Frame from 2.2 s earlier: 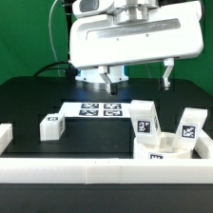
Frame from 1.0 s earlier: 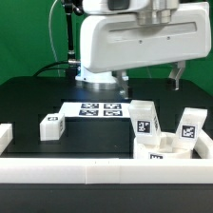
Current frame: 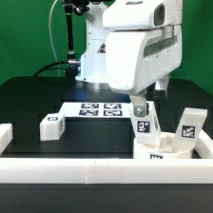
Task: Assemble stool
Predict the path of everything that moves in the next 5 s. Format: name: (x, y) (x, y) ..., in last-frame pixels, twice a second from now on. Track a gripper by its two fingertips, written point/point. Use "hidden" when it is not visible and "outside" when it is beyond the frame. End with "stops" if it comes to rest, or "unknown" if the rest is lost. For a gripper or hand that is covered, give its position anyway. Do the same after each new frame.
white stool leg: (145, 124) (145, 124) (144, 124) (142, 124) (144, 124) (150, 124) (158, 125) (166, 126) (178, 128) (190, 130) (194, 131)
white stool leg: (189, 130) (189, 130) (187, 131) (185, 131) (186, 132) (190, 133) (198, 133) (202, 132) (196, 126) (188, 124) (186, 123)
round white stool seat: (163, 150) (163, 150) (161, 150) (159, 151) (161, 151) (166, 151) (172, 152) (176, 152) (175, 150) stops
gripper: (143, 113)/(158, 101) (144, 118)/(159, 106) (144, 121)/(159, 109) (147, 118)/(155, 112) (144, 118)/(159, 113) (143, 117)/(164, 115) (148, 116)/(170, 117) (155, 115)/(174, 118) (169, 116)/(180, 121) (183, 118)/(183, 124) (185, 115)/(184, 124)

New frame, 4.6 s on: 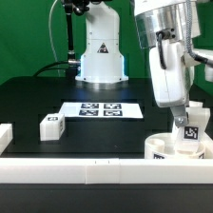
white stool leg: (192, 131) (194, 132) (195, 132) (195, 132) (195, 132) (195, 132) (195, 132) (195, 132) (195, 132) (192, 133) (187, 133)
gripper: (184, 118)/(183, 124) (186, 110)/(186, 119) (183, 108)/(194, 115) (177, 108)/(211, 108) (172, 112)/outside (179, 111)/outside (178, 114)/outside (182, 118)/(202, 108) (185, 121)/(198, 111) (184, 123)/(196, 114) (179, 121)/(187, 116)

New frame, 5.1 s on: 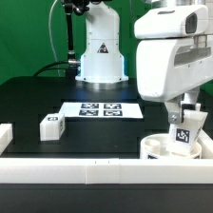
white stool leg: (186, 133) (189, 134) (192, 134) (192, 134) (193, 134) (194, 133) (196, 132) (190, 132) (185, 132) stops
white stool leg: (184, 123) (185, 123) (186, 123) (183, 123) (181, 123) (181, 122) (178, 120) (169, 121) (164, 122) stops
round white stool seat: (171, 151) (173, 151) (177, 151) (177, 151) (177, 151) (177, 151) (176, 150) (173, 150) (170, 151) stops
gripper: (179, 121)/(188, 116) (175, 121)/(191, 117) (182, 120)/(205, 118) (186, 119)/(209, 120) (190, 118)/(209, 121) (196, 117)/(208, 121) (209, 117)/(209, 121) (211, 116)/(209, 122) outside (196, 99)/outside (192, 100)/outside

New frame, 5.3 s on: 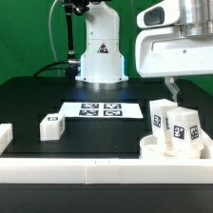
white stool leg: (185, 132) (185, 132) (185, 132) (185, 132) (185, 132) (187, 132) (189, 132) (192, 132) (197, 132) (199, 132) (200, 133)
round white stool seat: (170, 151) (170, 151) (170, 151) (170, 151) (170, 151) (171, 151) (171, 151) (172, 151) (175, 152) (177, 152) (177, 152)
gripper: (185, 102)/outside (182, 101)/outside (184, 107)/outside (180, 119)/(206, 112) (178, 127)/(205, 119) (184, 128)/(197, 123) (183, 127)/(199, 124) (184, 126)/(206, 126) (189, 125)/(210, 127) (190, 124)/(209, 128) (194, 123)/(206, 129)

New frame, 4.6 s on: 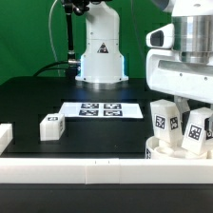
white stool leg: (199, 132) (201, 134) (203, 134) (201, 134) stops
gripper: (190, 123)/(209, 128) (195, 123)/(205, 130) (200, 123)/(201, 129) (202, 122)/(200, 129) (201, 110)/(200, 123) (190, 93)/(194, 102) (168, 95)/(182, 102) (129, 93)/(142, 99) (116, 100)/(141, 105) (103, 103)/(137, 105) (82, 108)/(123, 111)

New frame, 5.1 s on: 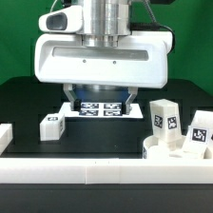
white stool leg: (53, 126) (53, 126) (53, 126) (53, 126) (53, 126) (53, 126) (53, 126) (53, 126) (53, 126) (53, 126) (59, 118)
gripper: (80, 110)/(121, 113) (66, 112)/(106, 114) (35, 116)/(73, 118) (28, 123)/(64, 124) (31, 124)/(66, 124) (36, 124)/(70, 122) (38, 127)/(71, 125) (37, 127)/(70, 127) (37, 129)/(68, 131) (44, 129)/(60, 130) (53, 121)/(70, 122)

